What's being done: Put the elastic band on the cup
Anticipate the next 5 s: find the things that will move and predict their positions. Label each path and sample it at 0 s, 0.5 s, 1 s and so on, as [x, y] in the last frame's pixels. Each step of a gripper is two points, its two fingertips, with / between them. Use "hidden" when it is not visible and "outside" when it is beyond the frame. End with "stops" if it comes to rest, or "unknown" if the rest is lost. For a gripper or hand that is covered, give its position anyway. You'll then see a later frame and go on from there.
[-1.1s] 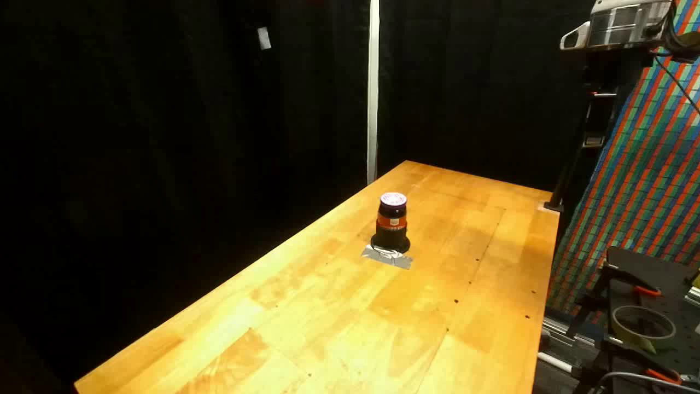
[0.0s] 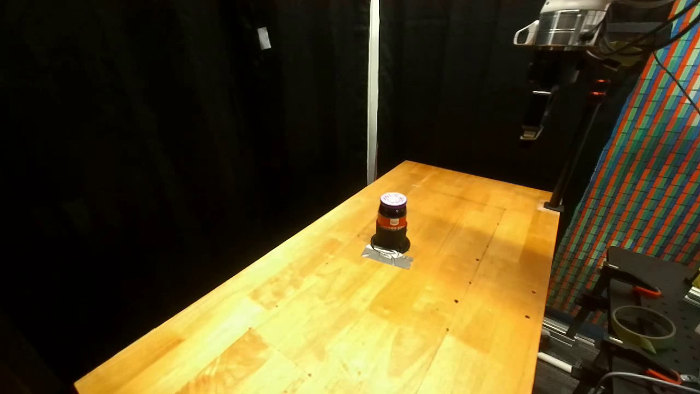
thin elastic band: [530, 131] [467, 149] [406, 169] [390, 187] [386, 193] [386, 196] [388, 195] [390, 195] [395, 198] [399, 201] [401, 204]
gripper: [533, 138]/[526, 149] [461, 145]/[451, 155] [413, 170]/[400, 181] [397, 187]/[382, 199] [395, 194]/[380, 206] [396, 200]/[381, 212] [397, 203]/[383, 216] [400, 204]/[385, 217] [402, 202]/[388, 215] [417, 204]/[404, 219] [413, 213]/[406, 222]

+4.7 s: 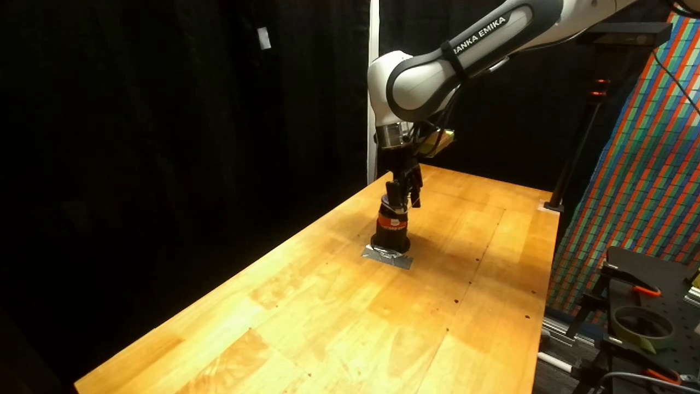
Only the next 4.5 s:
gripper: [417, 206]/[405, 220] [414, 216]/[409, 222] [418, 218]/[415, 222] [415, 220]/[412, 224] [413, 214]/[411, 218] [417, 203]/[415, 207] [425, 219]/[424, 224] [399, 185]/[398, 190] [415, 195]/[413, 201] [456, 196]/[451, 214]

